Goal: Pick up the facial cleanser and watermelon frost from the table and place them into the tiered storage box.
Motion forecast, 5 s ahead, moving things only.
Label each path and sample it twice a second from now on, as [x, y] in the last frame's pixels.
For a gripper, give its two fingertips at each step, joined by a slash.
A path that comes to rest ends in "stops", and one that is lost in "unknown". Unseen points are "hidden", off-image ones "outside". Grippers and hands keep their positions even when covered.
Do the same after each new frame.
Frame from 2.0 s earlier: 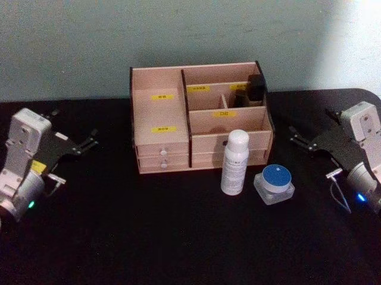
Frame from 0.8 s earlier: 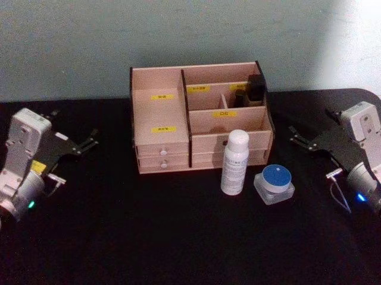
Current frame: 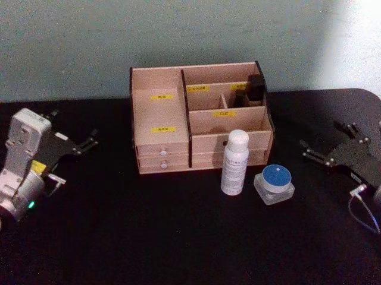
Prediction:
robot's right gripper: [303, 142]/[337, 121] [276, 165]/[307, 139] [247, 174]/[274, 146] [238, 177]/[264, 150] [232, 173]/[257, 148] [226, 167]/[252, 144] [222, 162]/[248, 139] [219, 162]/[245, 140] [220, 161]/[245, 141] [220, 161]/[245, 141] [223, 158]/[241, 143]

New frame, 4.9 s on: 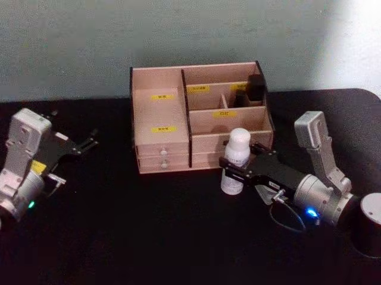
white cleanser bottle: [236, 162] [236, 155] [237, 148] [240, 121] [242, 88] [234, 73] [222, 69] [216, 70] [214, 73] [213, 77] [211, 83]
robot's right gripper: [222, 159]/[242, 142] [224, 157]/[239, 144] [223, 154]/[238, 140] [227, 117]/[243, 104] [230, 81]/[248, 69] [222, 68]/[239, 56] [209, 65]/[225, 54] [202, 67]/[219, 55] [201, 69]/[217, 58] [200, 74]/[216, 62] [199, 80]/[214, 68]

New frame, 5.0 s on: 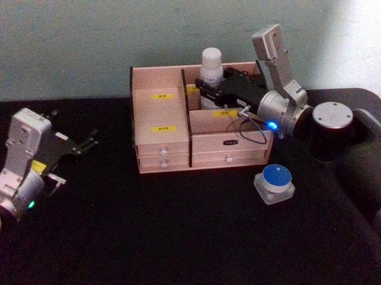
white cleanser bottle: [211, 83] [211, 85] [211, 88] stops
robot's right gripper: [199, 80]/[214, 68] [199, 83]/[215, 72] [199, 86]/[215, 75] [199, 86]/[215, 75] [195, 90]/[220, 71] [199, 86]/[225, 67] [214, 83]/[242, 62] [248, 122]/[277, 100] [264, 161]/[292, 138] [269, 179]/[296, 159] [270, 185]/[297, 166]

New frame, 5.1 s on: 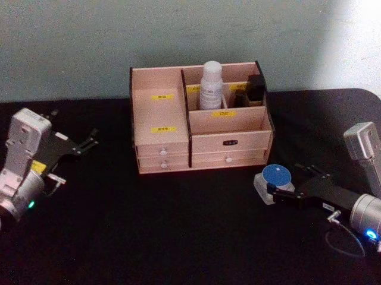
clear cream jar with blue lid: [274, 185] [274, 185] [274, 185] [274, 185] [274, 185] [274, 185] [274, 185] [274, 185] [275, 184] [275, 183] [264, 176]
robot's right gripper: [270, 185]/[297, 167] [269, 186]/[295, 167] [266, 184]/[293, 165] [266, 184]/[292, 165] [266, 185]/[292, 166] [265, 185]/[292, 166] [265, 185]/[292, 166] [267, 184]/[290, 167] [268, 182]/[288, 168] [268, 182]/[287, 168] [260, 175]/[278, 160]

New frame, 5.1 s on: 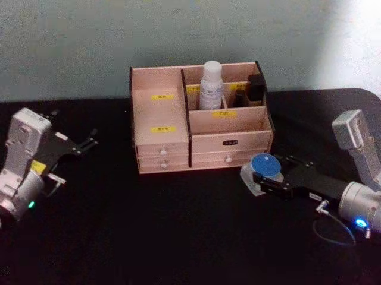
clear cream jar with blue lid: [262, 175] [236, 156] [209, 138] [188, 127] [170, 118] [167, 115] stops
robot's right gripper: [257, 174]/[275, 158] [230, 157]/[246, 139] [204, 138]/[219, 119] [177, 124]/[192, 106] [163, 116]/[178, 99] [159, 113]/[174, 97] [157, 113]/[172, 97] [158, 113]/[173, 97] [156, 117]/[177, 95] [157, 112]/[178, 90] [182, 97]/[207, 75]

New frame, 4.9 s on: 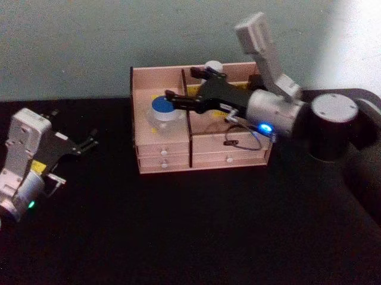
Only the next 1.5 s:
robot's right gripper: [170, 93]/[195, 70] [235, 130]/[259, 107] [314, 109]/[353, 100] [309, 127]/[346, 119]

